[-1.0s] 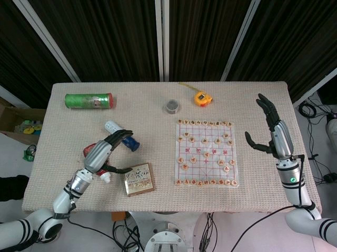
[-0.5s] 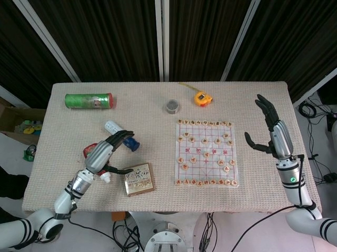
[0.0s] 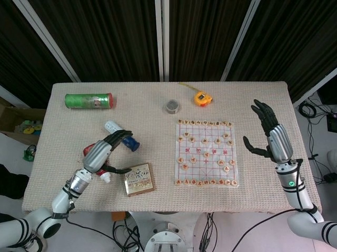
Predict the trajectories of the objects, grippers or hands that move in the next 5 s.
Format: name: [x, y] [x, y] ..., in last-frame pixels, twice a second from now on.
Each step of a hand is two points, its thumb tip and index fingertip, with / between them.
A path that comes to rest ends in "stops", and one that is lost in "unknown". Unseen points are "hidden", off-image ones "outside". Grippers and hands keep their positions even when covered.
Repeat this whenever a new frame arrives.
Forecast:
left robot hand: [131, 170]/[132, 134] [122, 164]/[121, 129] [101, 162]/[99, 129] [98, 162]/[95, 130] [93, 164]/[92, 131] [89, 163]/[90, 131] [88, 163]/[89, 132] [87, 164]/[88, 133] [88, 164]/[89, 134] [87, 164]/[90, 134] [85, 163]/[91, 135]
right robot hand: [244, 137]/[252, 106] [245, 143]/[242, 118] [239, 162]/[231, 142] [224, 164]/[216, 147] [215, 161]/[210, 147] [211, 160]/[206, 149] [209, 159]/[205, 150] [208, 157]/[205, 149] [208, 153]/[205, 145] [207, 152]/[204, 142] [211, 151]/[206, 135]

